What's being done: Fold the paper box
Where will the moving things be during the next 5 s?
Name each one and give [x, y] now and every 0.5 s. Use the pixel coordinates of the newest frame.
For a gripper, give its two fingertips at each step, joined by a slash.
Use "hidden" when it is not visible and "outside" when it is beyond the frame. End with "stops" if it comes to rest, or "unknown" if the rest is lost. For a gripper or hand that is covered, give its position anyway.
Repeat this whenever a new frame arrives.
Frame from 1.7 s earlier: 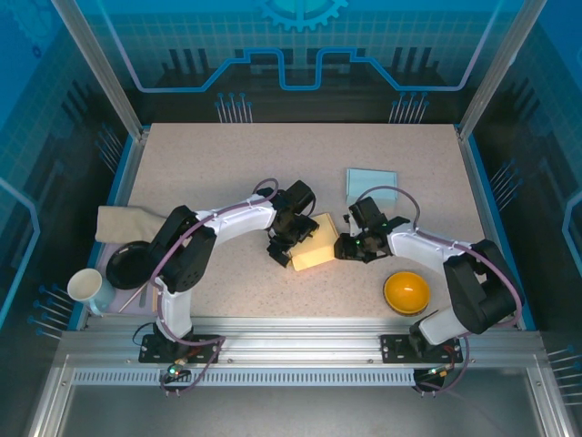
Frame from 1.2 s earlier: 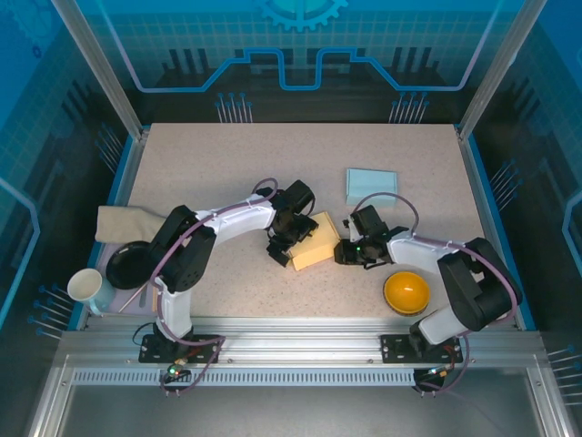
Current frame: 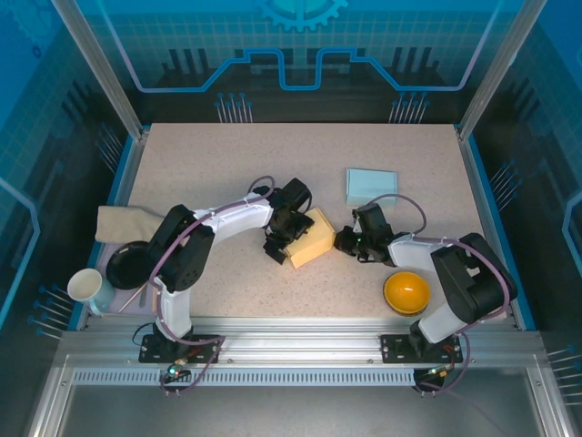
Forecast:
robot's left gripper: [286, 259]/[305, 235] [285, 259]/[305, 235] [285, 259]/[305, 235] [286, 257]/[306, 233] [286, 231]/[311, 212] [298, 193]/[321, 193] [306, 200]/[320, 202] [307, 214]/[320, 215] [310, 212]/[322, 212] [305, 217]/[321, 214] [282, 223]/[302, 217]
robot's right gripper: [335, 242]/[335, 242] [330, 241]/[330, 241] [315, 260]/[315, 260] [306, 253]/[306, 253] [344, 250]/[344, 250] [341, 249]/[341, 249] [338, 248]/[338, 248] [334, 242]/[334, 242] [333, 234]/[333, 234] [345, 233]/[345, 233] [352, 245]/[352, 245]

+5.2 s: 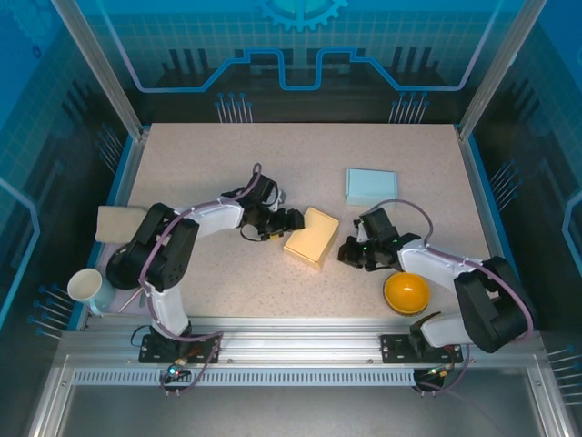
yellow paper box: [311, 238] [310, 238] [310, 237] [312, 235] [313, 229] [305, 223] [305, 223] [304, 213] [302, 201] [301, 188] [301, 188]
robot's left gripper: [283, 235]/[302, 229] [288, 244]/[308, 238] [290, 245]/[309, 236] [290, 243]/[309, 233] [289, 231]/[310, 223] [266, 213]/[289, 203] [281, 244]/[301, 232] [281, 222]/[299, 212] [278, 197]/[295, 188] [273, 192]/[295, 183] [243, 175]/[272, 166]
robot's right gripper: [340, 257]/[340, 257] [324, 266]/[324, 266] [317, 264]/[317, 264] [316, 264]/[316, 264] [321, 264]/[322, 264] [339, 215]/[355, 216] [318, 209]/[333, 204] [319, 207]/[330, 205] [316, 195]/[328, 196] [315, 189]/[328, 190] [349, 184]/[367, 185]

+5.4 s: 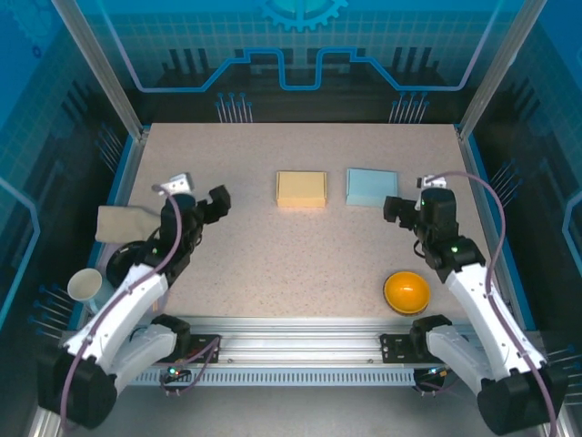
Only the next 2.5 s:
robot's left gripper: [189, 199]/[220, 189] [163, 229]/[195, 218] [167, 222]/[197, 211] [188, 205]/[217, 203] stops
robot's right gripper: [393, 200]/[429, 205] [411, 208]/[444, 217] [408, 207]/[439, 217] [405, 203]/[436, 212] [385, 211]/[416, 209] [378, 197]/[409, 194]

